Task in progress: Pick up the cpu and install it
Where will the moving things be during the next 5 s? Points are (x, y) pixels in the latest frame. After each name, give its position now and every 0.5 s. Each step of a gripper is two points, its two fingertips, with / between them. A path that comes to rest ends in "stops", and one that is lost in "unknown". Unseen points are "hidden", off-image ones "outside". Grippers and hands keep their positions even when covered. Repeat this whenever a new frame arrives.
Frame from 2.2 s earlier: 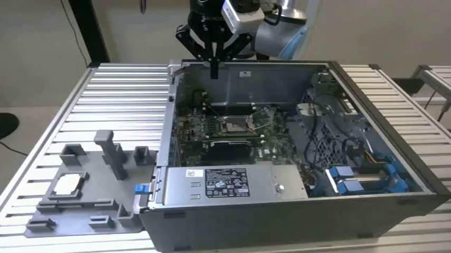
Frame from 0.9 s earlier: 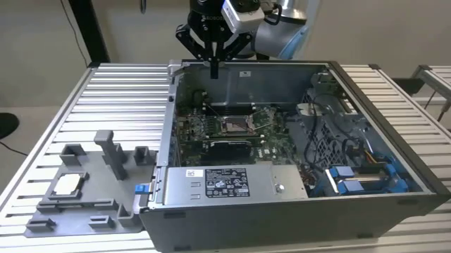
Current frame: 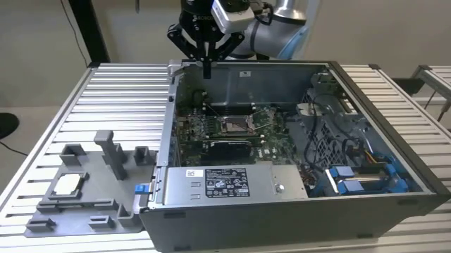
gripper: (207, 77)/(207, 77) (197, 77)/(197, 77) (184, 77)/(184, 77) (172, 77)/(172, 77) (159, 77)/(159, 77) (147, 77)/(147, 77) (134, 77)/(134, 77) (122, 77)/(122, 77) (109, 77)/(109, 77) (96, 77)/(96, 77) (83, 77)/(83, 77)

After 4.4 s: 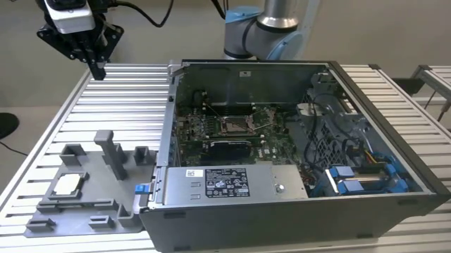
gripper: (98, 77)/(98, 77) (86, 77)/(86, 77) (72, 77)/(72, 77) (61, 77)/(61, 77) (61, 77)/(61, 77) (59, 81)/(59, 81) (56, 87)/(56, 87) (51, 91)/(51, 91) (42, 96)/(42, 96) (35, 101)/(35, 101) (29, 107)/(29, 107)

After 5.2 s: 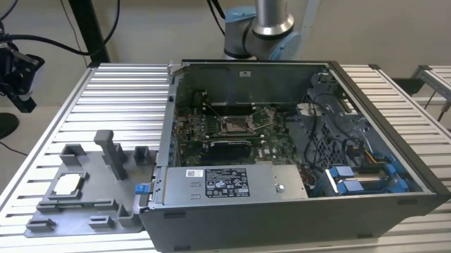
gripper: (28, 110)/(28, 110) (28, 110)/(28, 110) (27, 110)/(27, 110) (25, 110)/(25, 110) (22, 110)/(22, 110) (20, 110)/(20, 110) (17, 110)/(17, 110) (14, 110)/(14, 110) stops

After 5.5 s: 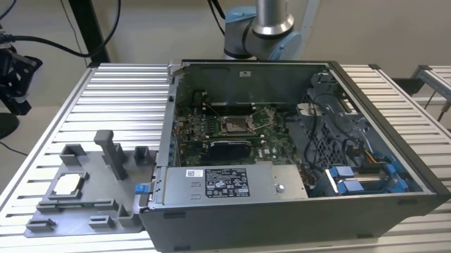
gripper: (22, 111)/(22, 111) (26, 111)/(26, 111) (50, 105)/outside (50, 105)/outside (51, 105)/outside (51, 105)/outside (50, 108)/outside (50, 110)/outside (52, 113)/outside stops

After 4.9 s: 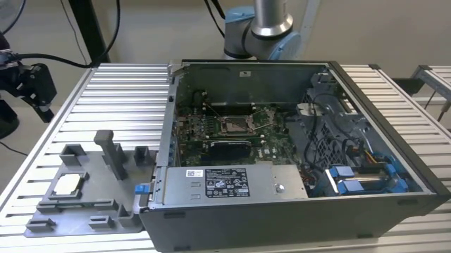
gripper: (54, 115)/outside (55, 118)/(2, 118) (57, 122)/(5, 122) (59, 125)/(8, 126) (62, 129)/(11, 130) (64, 132)/(14, 133) (66, 136)/(17, 137) (68, 139)/(20, 140) (70, 142)/(22, 143) stops

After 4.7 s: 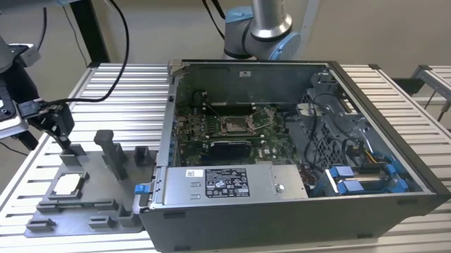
gripper: (70, 143)/(23, 144) (72, 147)/(26, 147) (73, 151)/(27, 152) (74, 156)/(28, 157) (75, 161)/(30, 162) (77, 164)/(32, 165) (79, 167)/(35, 168) (81, 170)/(38, 171) (83, 172)/(40, 173) (85, 174)/(43, 175) (86, 176)/(44, 177)

